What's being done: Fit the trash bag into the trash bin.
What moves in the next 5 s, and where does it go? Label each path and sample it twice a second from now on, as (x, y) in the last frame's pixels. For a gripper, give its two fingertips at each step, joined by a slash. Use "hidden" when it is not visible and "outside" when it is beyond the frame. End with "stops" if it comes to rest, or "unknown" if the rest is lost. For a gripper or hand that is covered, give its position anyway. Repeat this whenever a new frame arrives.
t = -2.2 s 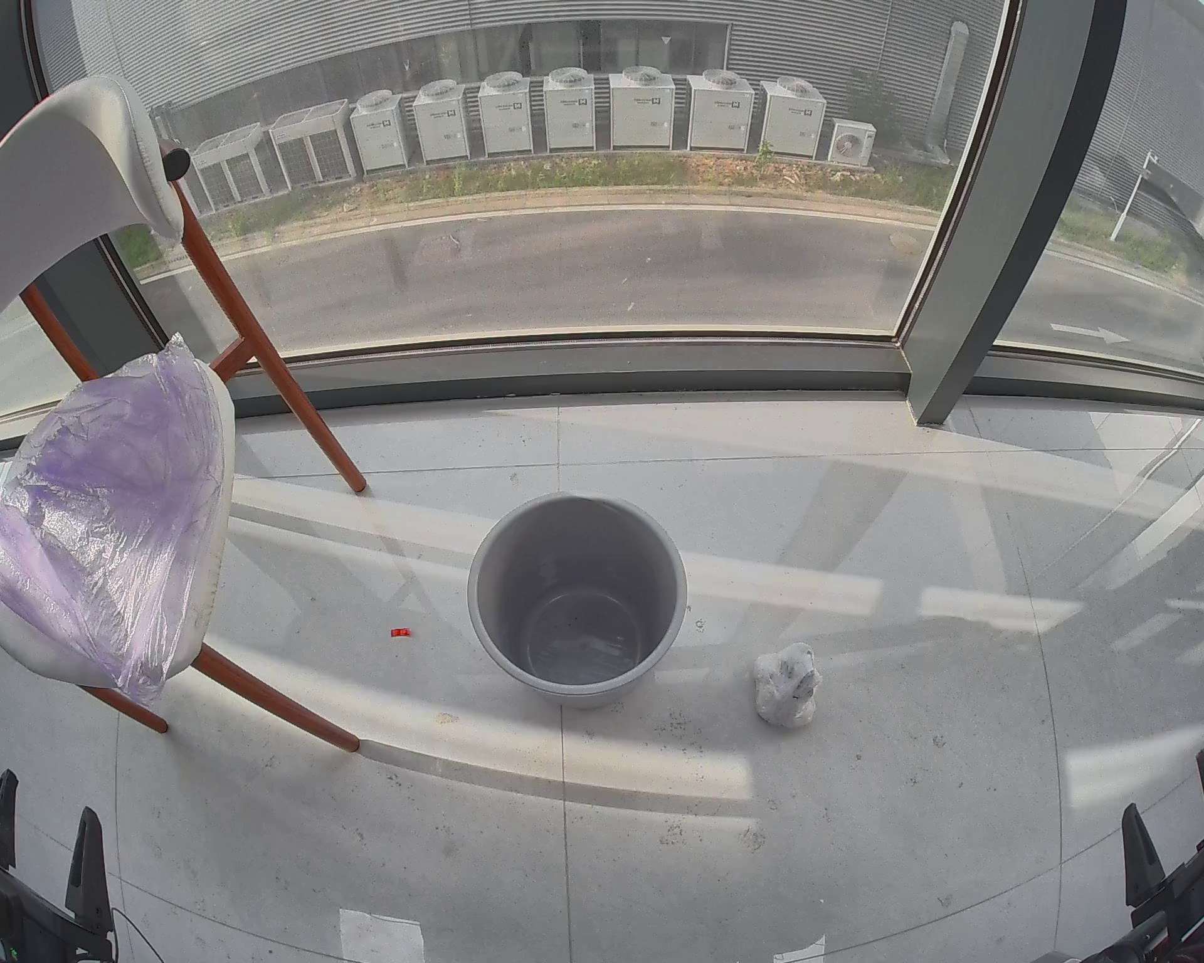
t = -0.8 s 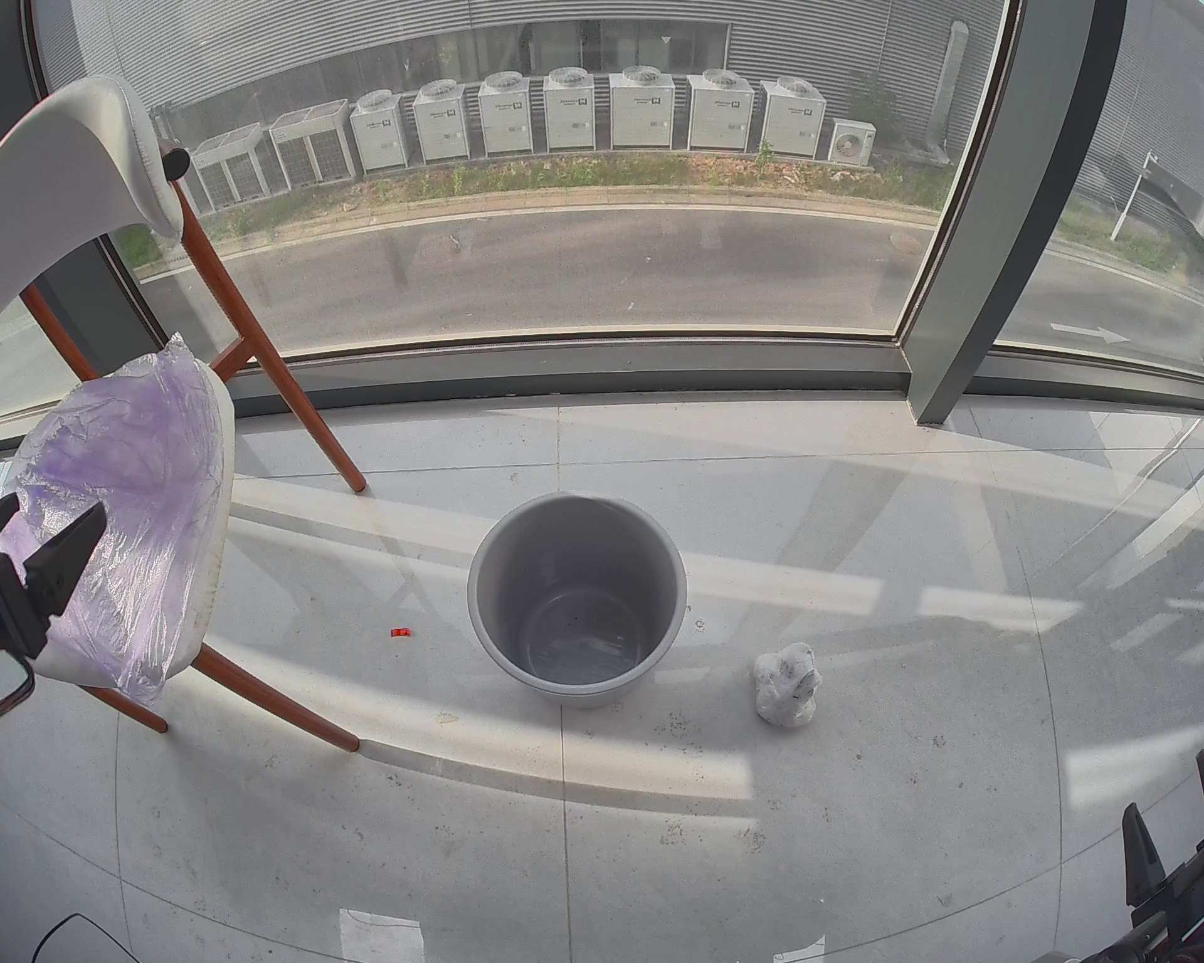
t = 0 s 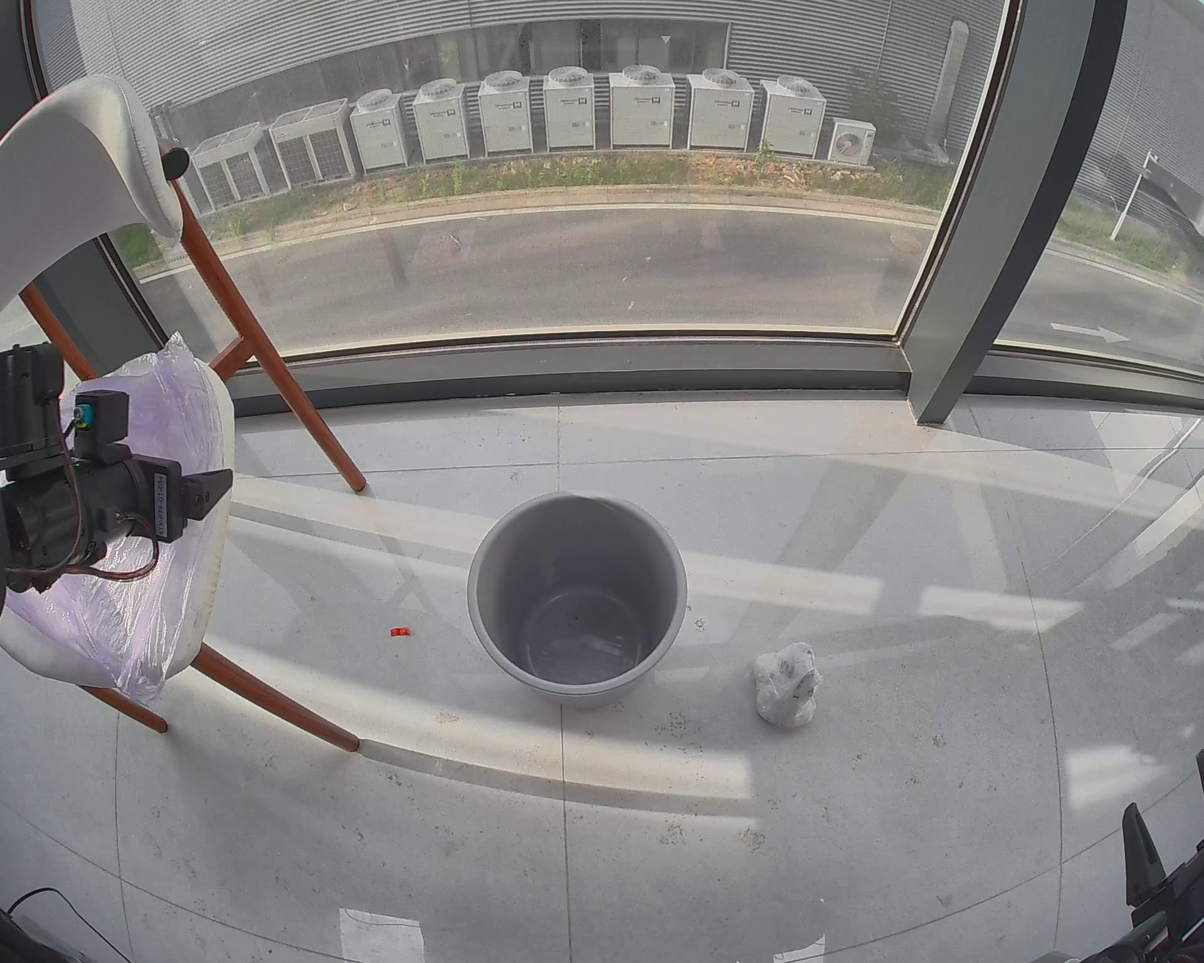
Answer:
purple trash bag: (113, 517) (113, 517) (113, 517) (124, 525) (103, 517) (144, 524) (253, 542) (380, 540) (502, 525) (559, 511) (572, 524)
robot's left gripper: (139, 464)/(225, 478) (159, 484)/(241, 501) (172, 502)/(221, 512) (187, 519)/(191, 519) (144, 490)/(148, 491) (173, 470)/(177, 471) (325, 466)/(329, 467) (520, 432)/(525, 434) (592, 429)/(597, 431) (587, 407)/(592, 408) (621, 418)/(626, 419)

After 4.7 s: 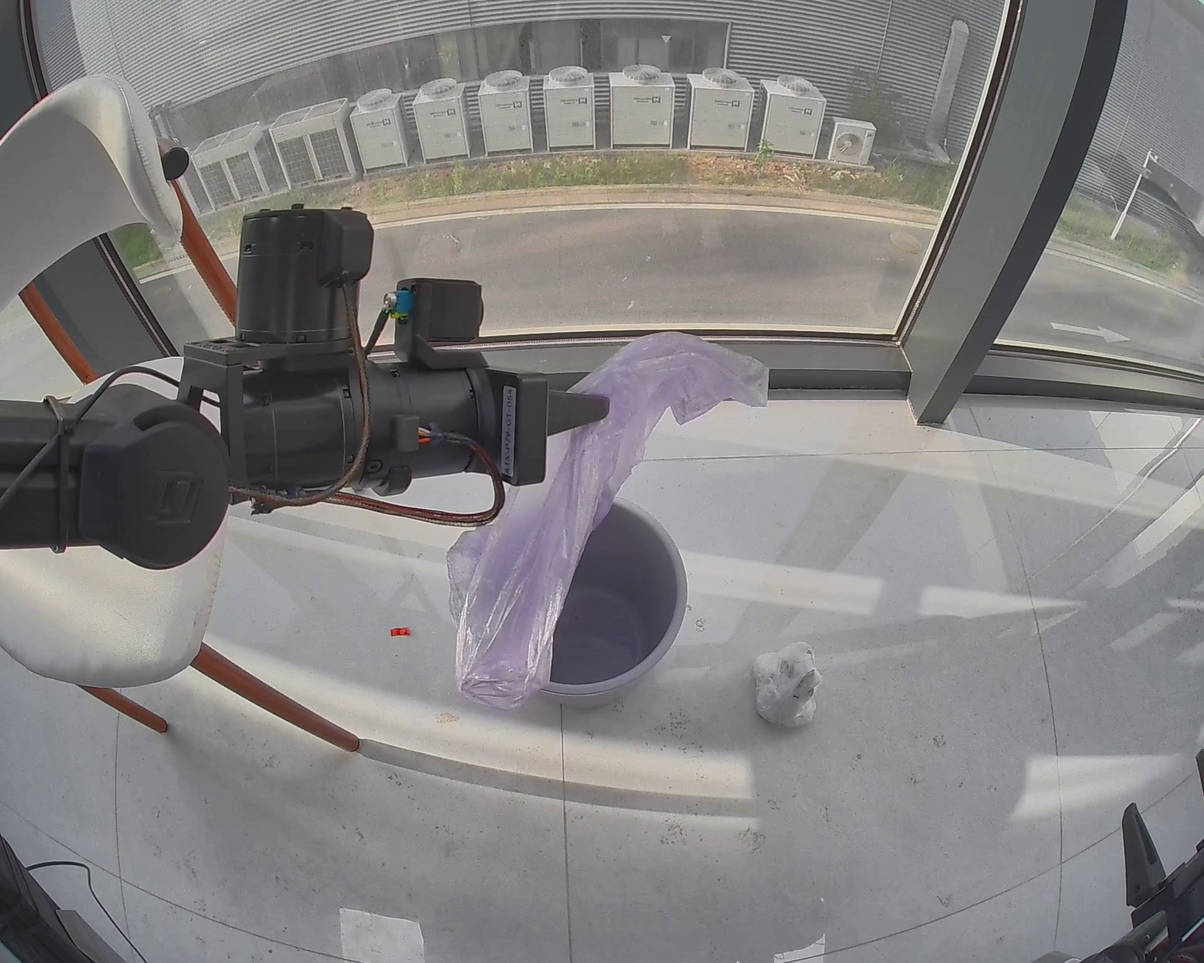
purple trash bag: (564, 506) (578, 536) (560, 542) (545, 548) (551, 558) (557, 565) (561, 570) (566, 574) stops
robot's left gripper: (599, 408)/(604, 409) (645, 421)/(650, 421) (543, 469)/(547, 471) (475, 461)/(478, 464) (508, 501)/(512, 504) (527, 516)/(532, 518) (559, 525)/(563, 528) (568, 539)/(573, 542) (572, 538)/(576, 540) (572, 541)/(577, 543) (571, 524)/(576, 526)
robot's right gripper: (1132, 806)/(1198, 759) (1132, 806)/(1198, 759) (1132, 806)/(1198, 759) (1131, 806)/(1198, 759) (1181, 731)/outside (1099, 501)/(1122, 541) (742, 350)/(820, 447) (667, 413)/(749, 487) (641, 427)/(722, 494) (660, 479)/(667, 483) (655, 487)/(659, 489)

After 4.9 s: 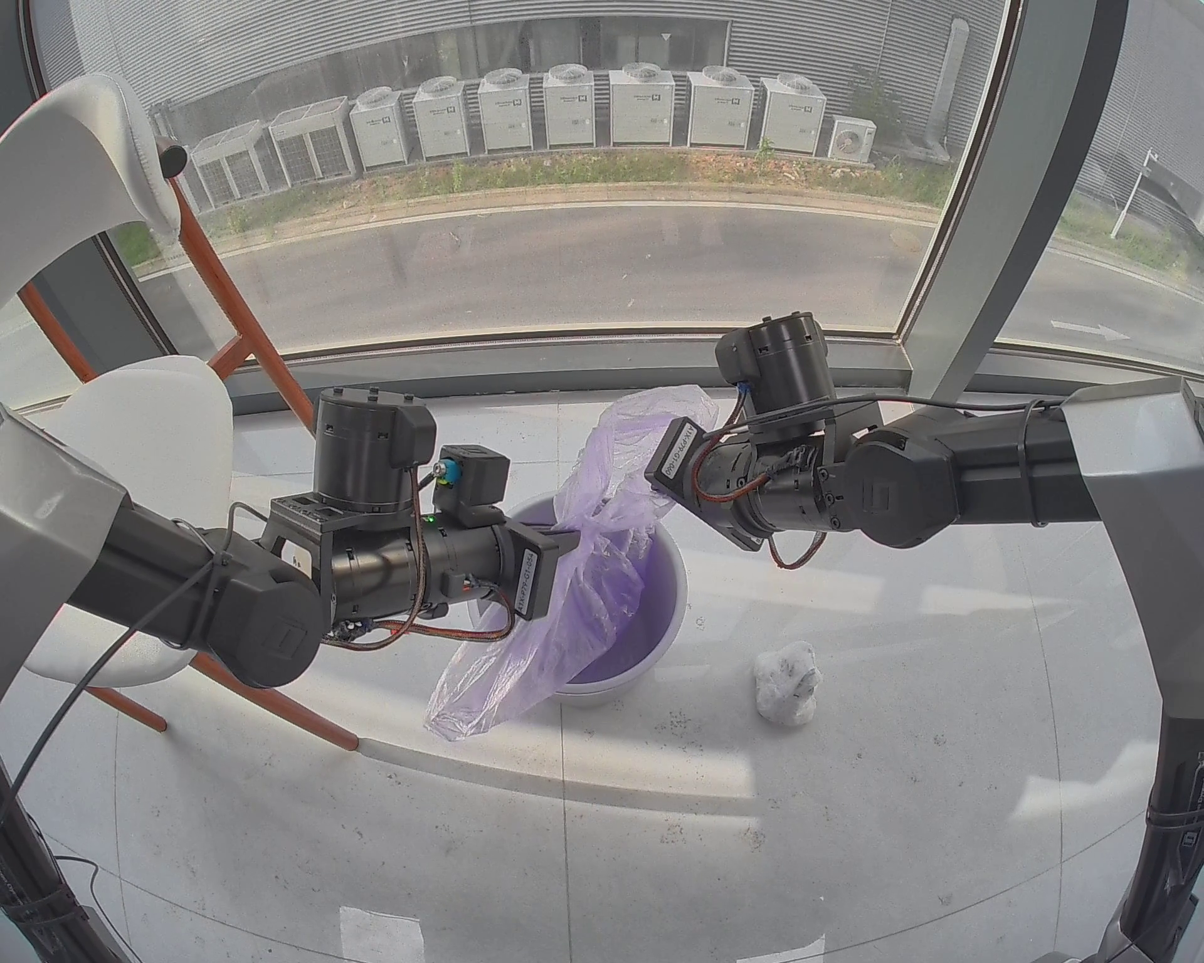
purple trash bag: (574, 570) (573, 571) (573, 572) (572, 574) (580, 568) (585, 569) (581, 592) (585, 594) (570, 591) (576, 563) (582, 536)
robot's left gripper: (570, 538)/(575, 540) (529, 518)/(616, 549) (497, 490)/(586, 507) (494, 517)/(581, 532) (488, 502)/(577, 512) (481, 487)/(571, 495) (491, 498)/(581, 510) (494, 556)/(578, 598) (539, 560)/(543, 561) (490, 484)/(494, 484) (461, 456)/(465, 456)
robot's right gripper: (656, 488)/(660, 490) (659, 485)/(663, 487) (659, 503)/(663, 505) (673, 517)/(678, 519) (686, 516)/(690, 518) (688, 521)/(692, 523) (683, 544)/(687, 546) (681, 542)/(685, 544) (682, 540)/(686, 541) (754, 542)/(758, 542) (753, 509)/(757, 509)

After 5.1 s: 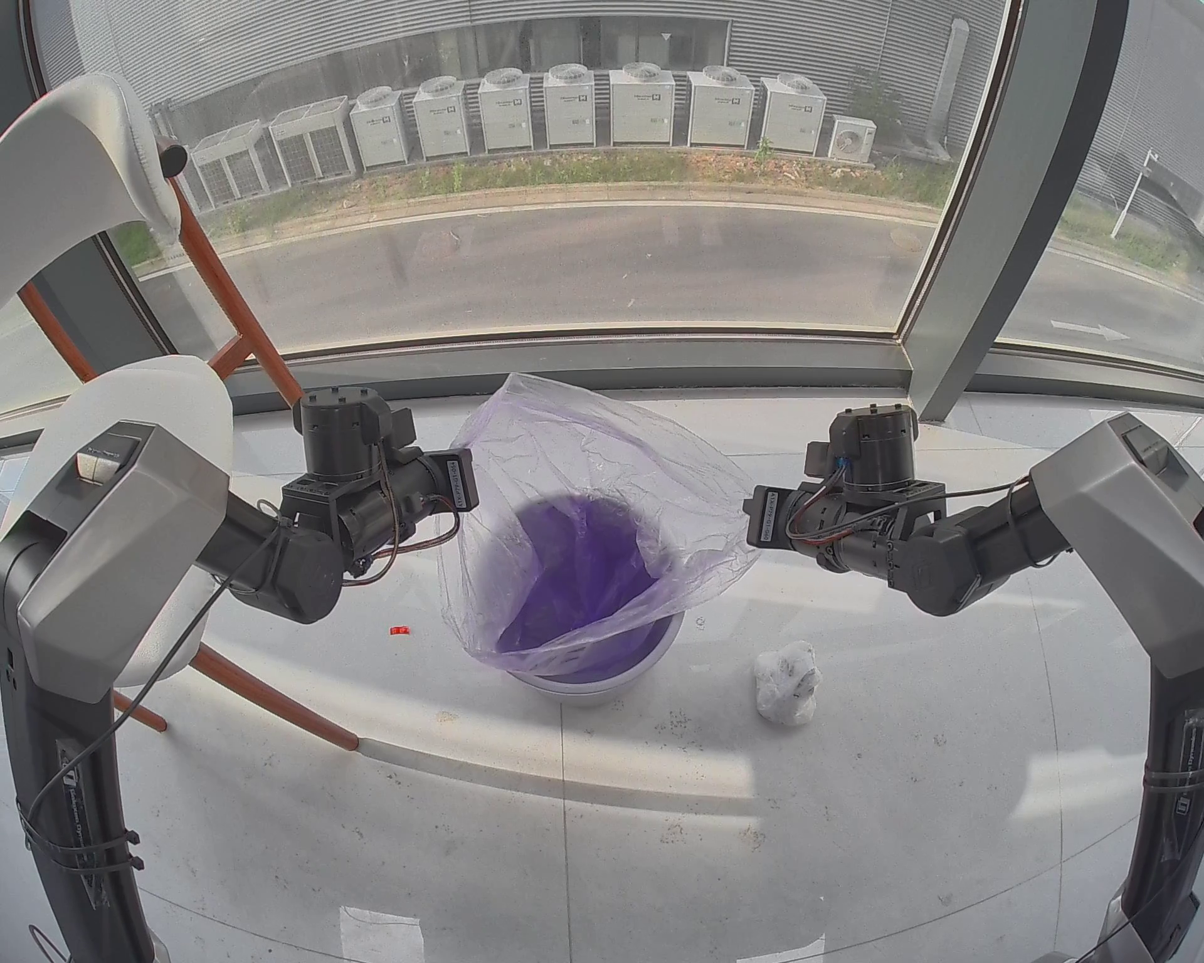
purple trash bag: (583, 530) (581, 527) (587, 528) (583, 538) (577, 550) (573, 562) (570, 566) stops
robot's left gripper: (463, 458)/(466, 458) (462, 455)/(466, 455) (460, 451)/(464, 451) (420, 443)/(498, 431) (402, 460)/(480, 448) (408, 474)/(489, 464) (417, 479)/(499, 472) (419, 478)/(502, 473) (424, 521)/(505, 522) (447, 605)/(522, 603) (465, 589)/(468, 589)
robot's right gripper: (748, 508)/(752, 509) (725, 463)/(797, 476) (753, 513)/(826, 520) (776, 411)/(847, 430) (750, 440)/(823, 462) (642, 558)/(728, 585) (561, 519)/(654, 561) (556, 547)/(640, 581) (648, 605)/(652, 606) (662, 640)/(667, 641) (683, 676)/(687, 677)

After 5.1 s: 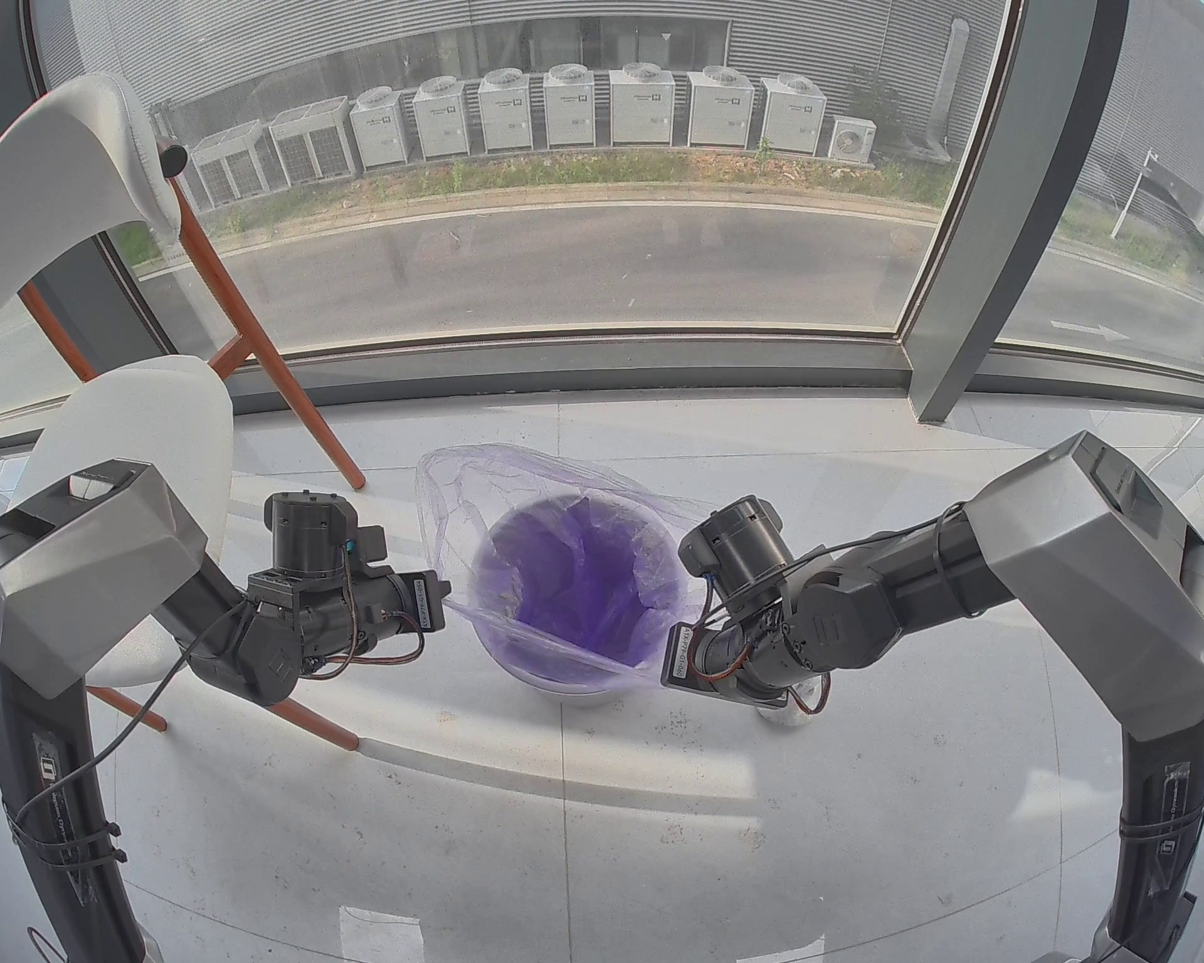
purple trash bag: (568, 570) (568, 591) (569, 597) (569, 603) (570, 610) (571, 642) (575, 699) (581, 743) (579, 748) (578, 727) (570, 721)
robot's left gripper: (446, 588)/(450, 588) (451, 631)/(455, 631) (447, 654)/(450, 655) (443, 664)/(447, 665) (450, 647)/(453, 648) (445, 652)/(449, 653) (433, 693)/(437, 694) (445, 776)/(449, 777) (449, 788)/(454, 789) (411, 742)/(498, 759) (368, 756)/(458, 775)
robot's right gripper: (688, 682)/(693, 683) (685, 690)/(689, 691) (667, 705)/(676, 707) (641, 684)/(730, 707) (673, 682)/(759, 711) (664, 680)/(751, 709) (666, 676)/(753, 706) (667, 690)/(756, 718) (662, 698)/(752, 725) (667, 679)/(757, 709) (659, 664)/(751, 696)

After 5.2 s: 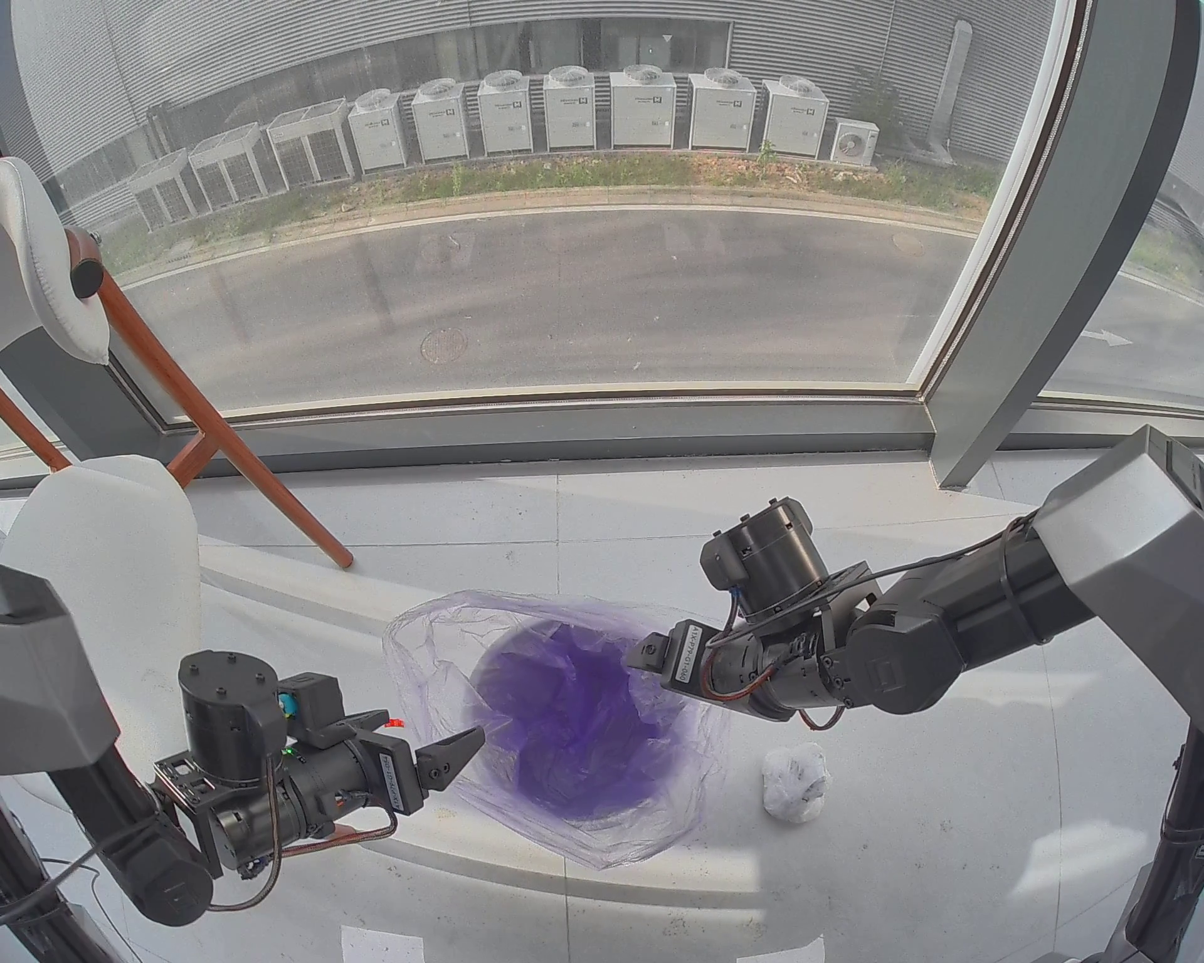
purple trash bag: (566, 720) (562, 719) (562, 720) (564, 724) (567, 726) (574, 719) (583, 696) stops
robot's left gripper: (386, 722)/(476, 738) (408, 681)/(500, 665) (463, 681)/(543, 621) (523, 682)/(599, 618) (478, 752)/(566, 709) (468, 703)/(547, 655) (443, 651)/(512, 597) (459, 645)/(524, 592) (455, 670)/(515, 616) (429, 682)/(486, 627) (417, 720)/(477, 669)
robot's right gripper: (635, 662)/(731, 694) (599, 658)/(699, 694) (624, 627)/(724, 670) (588, 619)/(691, 659) (565, 675)/(664, 704) (612, 644)/(704, 678) (657, 606)/(741, 646) (662, 585)/(741, 627) (673, 604)/(749, 644) (677, 612)/(751, 651) (686, 619)/(760, 657)

